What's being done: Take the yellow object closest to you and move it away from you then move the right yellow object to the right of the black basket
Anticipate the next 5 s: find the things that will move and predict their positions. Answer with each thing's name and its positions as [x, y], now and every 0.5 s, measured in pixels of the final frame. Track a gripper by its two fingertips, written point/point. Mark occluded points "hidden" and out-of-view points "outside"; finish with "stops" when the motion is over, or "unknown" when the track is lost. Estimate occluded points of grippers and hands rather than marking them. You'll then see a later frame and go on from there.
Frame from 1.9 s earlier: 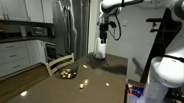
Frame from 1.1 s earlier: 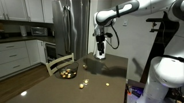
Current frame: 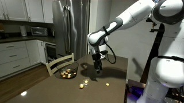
small round yellow candy: [108, 84] [108, 84] [108, 84] [108, 84] [108, 84] [108, 84] [108, 84] hidden [107, 84] [107, 83] [103, 77]
gripper: [102, 70]/[99, 73] [104, 75]/[101, 78] [103, 79]/[101, 83] [104, 80]/[101, 85] [105, 78]/[102, 83] [108, 79]/[105, 84] [111, 82]/[107, 86] [111, 84]/[109, 86] [110, 85]/[109, 85] [109, 84]/[109, 84] [106, 79]/[106, 79]

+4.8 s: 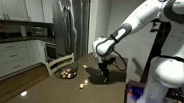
small round yellow candy: [106, 81] [99, 72] [93, 63] [90, 61] [90, 59] [89, 57] [89, 65] [89, 68] [89, 68] [89, 68] hidden
gripper: [108, 81]/[108, 82] [101, 73]/[101, 73] [93, 62]/[92, 63] [90, 62]/[90, 62] [90, 60]/[90, 60] [90, 58]/[90, 58] [91, 60]/[88, 62] [91, 60]/[86, 62] [90, 59]/[85, 62] [91, 62]/[86, 65] [91, 66]/[88, 70]

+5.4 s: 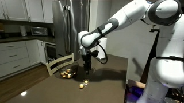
yellow candy in clear wrapper: [86, 82] [86, 82] [86, 82] [85, 82] [87, 80] [86, 72] [86, 66] [88, 63] [90, 61] [90, 61] [89, 64]
gripper: [91, 70]/[88, 74] [89, 75]/[87, 80] [87, 78]/[86, 83] [86, 79]/[86, 81] [89, 79]/[89, 80] [87, 71]/[86, 72] [87, 64]/[86, 65] [89, 62]/[89, 62] [92, 61]/[91, 61] [91, 60]/[91, 60] [91, 64]/[91, 65]

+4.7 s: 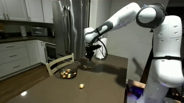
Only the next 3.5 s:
yellow candy in clear wrapper: [89, 61] [89, 65] [90, 67] [91, 67] stops
gripper: [91, 61]/[90, 61] [91, 66]/[91, 66] [91, 64]/[90, 65] [92, 62]/[88, 64] [90, 60]/[85, 63] [89, 58]/[84, 61] [89, 57]/[85, 60] [90, 57]/[85, 60]

